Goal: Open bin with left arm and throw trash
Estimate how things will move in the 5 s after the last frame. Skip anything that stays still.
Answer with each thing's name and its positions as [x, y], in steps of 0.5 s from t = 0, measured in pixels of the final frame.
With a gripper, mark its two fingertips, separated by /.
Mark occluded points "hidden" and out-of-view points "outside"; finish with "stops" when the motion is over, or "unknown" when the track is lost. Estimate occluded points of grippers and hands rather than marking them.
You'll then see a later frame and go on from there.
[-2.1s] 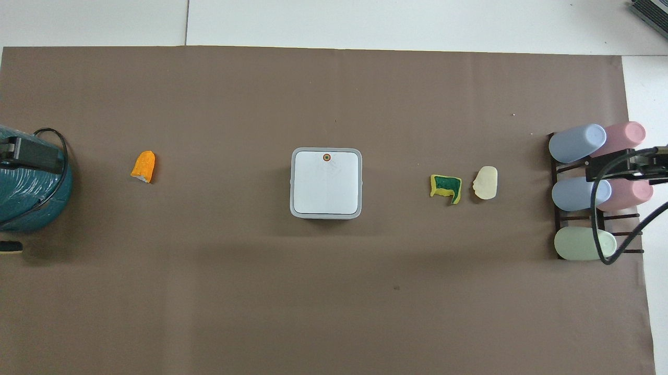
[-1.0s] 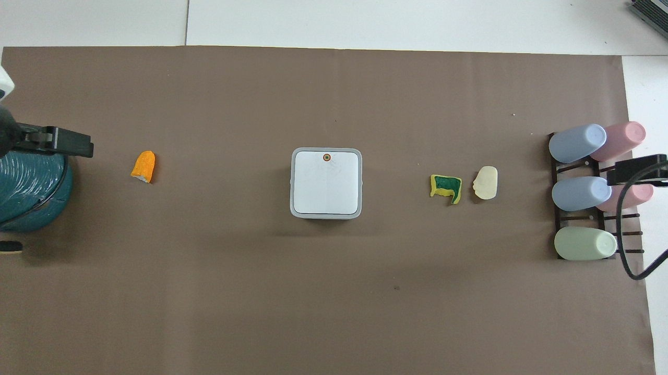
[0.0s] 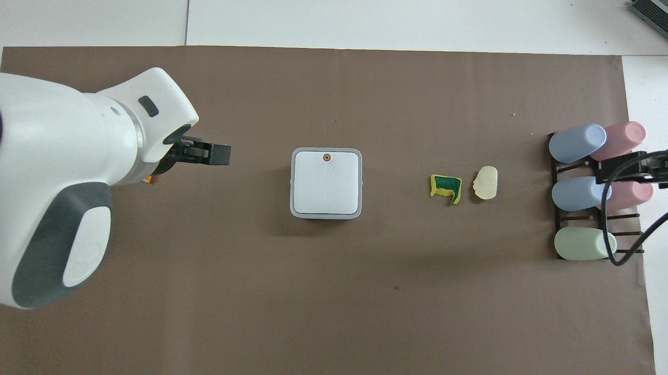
white bin lid: [326, 183] [326, 183] [326, 183] [326, 183] [326, 184] [326, 189] [326, 203] stops
cream-colored scrap: [485, 182] [485, 182] [485, 182] [485, 182] [485, 182] [486, 182] [488, 181] [488, 173] [393, 151] [346, 164] [327, 183]
robot's left gripper: [267, 149]/[221, 141] [296, 149]/[292, 148] [310, 148]/[309, 148] [319, 152]/[319, 152] [323, 161]/[322, 161] [299, 191]/[299, 191] [270, 233]/[270, 233] [225, 202]/[224, 202] [182, 173]/[159, 168] [145, 170]/[108, 155] [148, 166]/[112, 153]
robot's right gripper: [660, 179]/[601, 176] [644, 175]/[587, 172] [567, 163]/[519, 164] [498, 162]/[458, 163] [497, 166]/[459, 169] [508, 175]/[473, 180] [495, 179]/[486, 180] [477, 155]/[474, 155] [383, 147]/[380, 146] [335, 169]/[332, 167] [339, 179]/[323, 168]

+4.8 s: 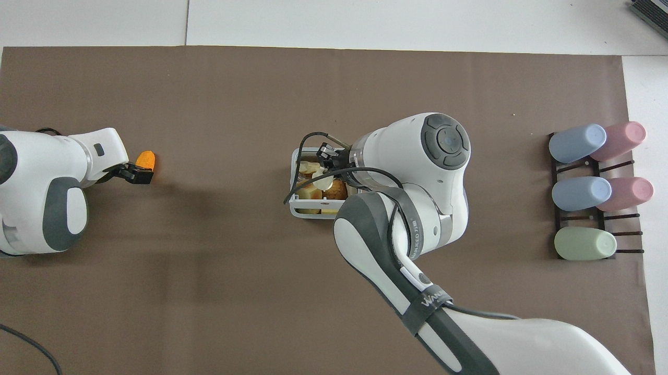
orange scrap: [144, 166] [144, 166] [143, 165] [150, 160] [237, 161] [304, 168] [313, 174] [315, 181] stops
cream-colored scrap: [324, 179] [333, 188] stops
green and yellow sponge scrap: hidden hidden hidden [446, 187] [446, 187] [446, 187] [447, 187] [434, 181] [372, 169] [347, 173] [332, 173]
robot's left gripper: [146, 170]/[109, 155] [151, 166]/[120, 155] [148, 162]/[135, 158] [180, 147]/[166, 144] [266, 147]/[251, 147] [323, 172]/[308, 173] [326, 175]/[285, 177] [257, 168]/[212, 168] [162, 148]/[113, 153] [90, 140]/[32, 144] [42, 149]/outside
robot's right gripper: [334, 175]/[328, 171] [349, 181]/[318, 161] [425, 145]/[387, 133] [471, 167]/[435, 167] [470, 183]/[435, 184] [461, 187]/[438, 187] [451, 187]/[448, 187] [439, 172]/[437, 172] [354, 169]/[352, 167] [336, 183]/[327, 178] [347, 185]/[319, 166]

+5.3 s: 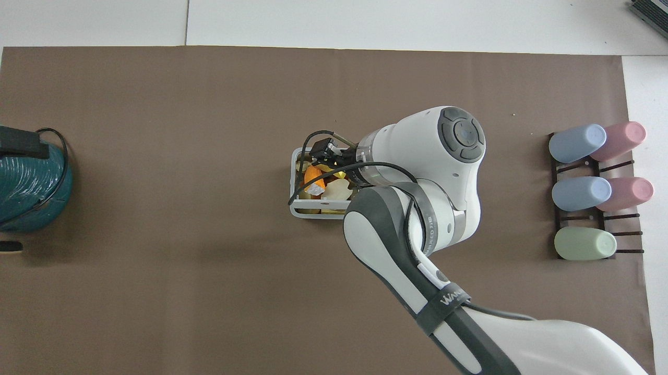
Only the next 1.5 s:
robot's left gripper: [41, 154]/outside [38, 162]/outside [30, 163]/outside [32, 166]/outside
robot's right gripper: [366, 166]/[329, 146] [476, 130]/[430, 120] [590, 146]/[536, 138] [651, 179]/[591, 170]

